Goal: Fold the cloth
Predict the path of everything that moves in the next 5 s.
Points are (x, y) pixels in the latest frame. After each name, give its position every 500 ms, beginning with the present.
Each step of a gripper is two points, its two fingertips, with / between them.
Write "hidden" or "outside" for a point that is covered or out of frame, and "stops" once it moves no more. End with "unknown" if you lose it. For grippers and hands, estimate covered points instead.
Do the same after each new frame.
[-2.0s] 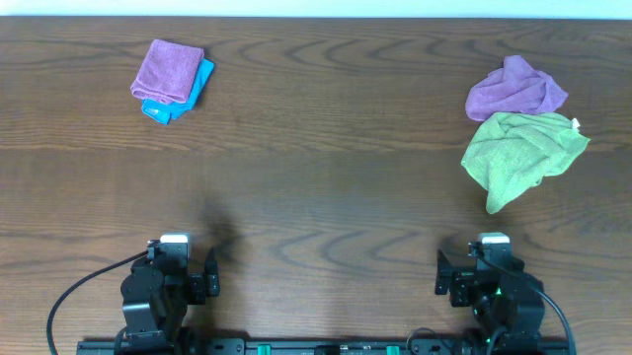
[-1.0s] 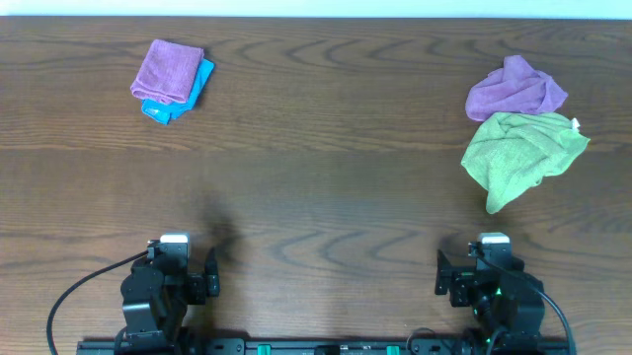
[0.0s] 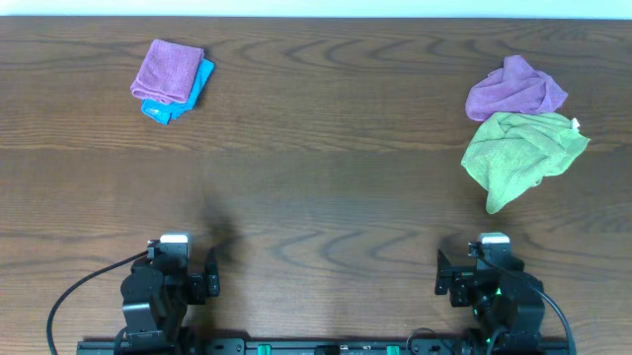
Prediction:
green cloth: (512, 157) (512, 157) (512, 157) (512, 157) (512, 157) (512, 157) (512, 157) (512, 157) (512, 159) (527, 160) (433, 150)
robot's right gripper: (439, 253)/(490, 250) (439, 253)/(490, 250) (439, 253)/(490, 250) (439, 253)/(490, 250) (453, 236)/(508, 238) (509, 165)/(570, 186) (542, 160)/(590, 193) (519, 156)/(560, 185) (521, 163)/(530, 169) (547, 134)/(547, 134) (417, 129)/(417, 129)

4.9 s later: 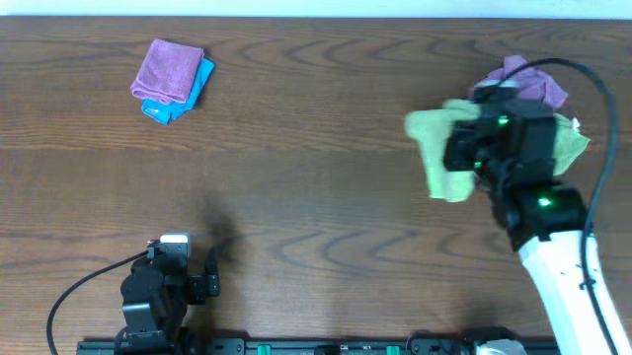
green cloth: (454, 146) (346, 168) (347, 171) (348, 174) (348, 174) (346, 169) (316, 167) (326, 152) (363, 156) (378, 169) (374, 175)
robot's left gripper: (165, 248)/(213, 250) (165, 248)/(213, 250) (165, 248)/(213, 250) (165, 248)/(213, 250) (165, 248)/(213, 250) (165, 248)/(213, 250) (165, 248)/(213, 250) (165, 248)/(213, 250) (165, 248)/(213, 250) (172, 246)/(219, 250) (182, 236)/(227, 238)
robot's right gripper: (455, 124)/(455, 124) (346, 141)/(378, 130) (350, 166)/(395, 155) (324, 229)/(357, 209) (329, 240)/(350, 224) (329, 211)/(329, 211) (268, 175)/(268, 175) (317, 112)/(317, 112) (424, 113)/(424, 113) (449, 179)/(467, 179) (382, 171)/(404, 160)

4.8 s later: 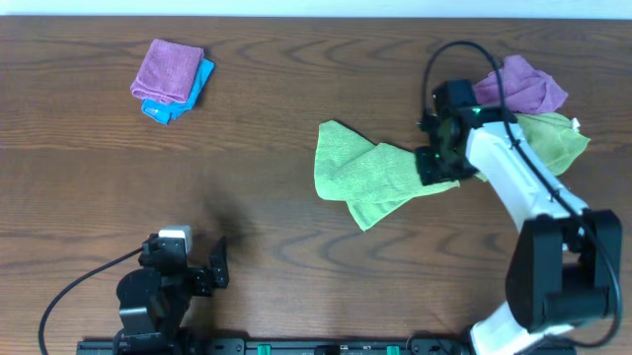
green cloth: (374, 175) (374, 175) (374, 175) (374, 175) (365, 163) (372, 153) (383, 144) stops
robot's left gripper: (179, 235)/(225, 239) (185, 237)/(228, 239) (185, 238)/(228, 238) (185, 239)/(228, 238) (186, 239)/(228, 238) (198, 239)/(238, 242) (205, 235)/(241, 235) (215, 188)/(251, 180) (248, 167)/(280, 159) (258, 172)/(289, 165) (258, 172)/(289, 165)
robot's right gripper: (418, 176)/(438, 172) (338, 181)/(358, 164) (326, 194)/(347, 173) (336, 185)/(336, 185) (352, 113)/(352, 113) (452, 78)/(476, 75) (411, 134)/(440, 134) (413, 164)/(437, 173) (399, 185)/(418, 197) (389, 184)/(405, 194) (402, 191)/(408, 193)

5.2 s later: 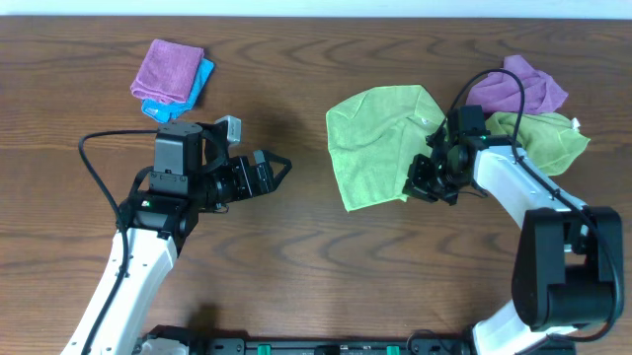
green cloth: (383, 144) (385, 144) (388, 146) (391, 148) (394, 150) (393, 149) (391, 146) (388, 143) (351, 174) (349, 187) (349, 192)
robot's left gripper: (258, 172)/(290, 165) (262, 179)/(290, 159) (295, 198)/(322, 173) (315, 210)/(341, 183) (338, 215)/(363, 187) (346, 215)/(368, 190) (357, 204)/(358, 202) (323, 181)/(324, 181) (297, 214)/(297, 213) (289, 226)/(290, 226) (288, 227)/(289, 226)
robot's right gripper: (405, 191)/(405, 191) (427, 169)/(427, 169) (460, 176)/(460, 176) (462, 177)/(462, 177) (462, 177)/(462, 177) (461, 177)/(461, 177) (459, 177)/(459, 177) (450, 178)/(450, 178) (419, 210)/(419, 210) (425, 217)/(455, 219) (387, 162)/(414, 159)

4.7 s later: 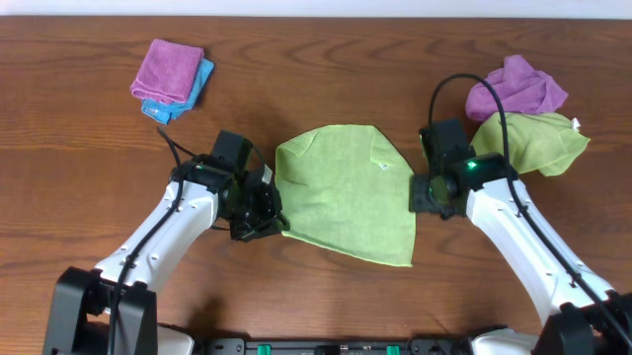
robot's right gripper: (414, 193)/(442, 194) (372, 163)/(397, 158) (368, 160)/(388, 155) (368, 156)/(386, 152) (371, 157)/(384, 154) (391, 132)/(391, 132) (421, 124)/(439, 122) (348, 119)/(373, 114) (301, 127)/(320, 131) (286, 142)/(302, 147) (286, 145)/(301, 149)

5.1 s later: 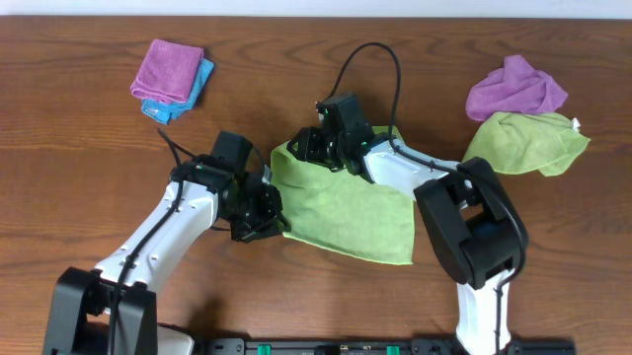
green cloth: (350, 189) (347, 189) (344, 189) (337, 184) (335, 183) (334, 184) (332, 184) (329, 187) (326, 190) (324, 188) (321, 172)
robot's left gripper: (290, 228)/(290, 227) (290, 228)/(290, 227) (290, 228)/(290, 227) (290, 228)/(290, 227) (290, 228)/(290, 227) (289, 228)/(290, 227) (281, 228)/(282, 228) (270, 241)/(271, 240) (269, 244)/(270, 244) (271, 244)/(272, 244) (259, 209)/(260, 208)
robot's right gripper: (288, 147)/(303, 151) (285, 136)/(290, 138) (282, 125)/(288, 126) (267, 113)/(278, 116) (277, 92)/(289, 95) (330, 106)/(346, 112) (375, 164)/(407, 174) (379, 221)/(411, 231) (374, 237)/(403, 250) (381, 243)/(381, 243) (381, 198)/(381, 198)

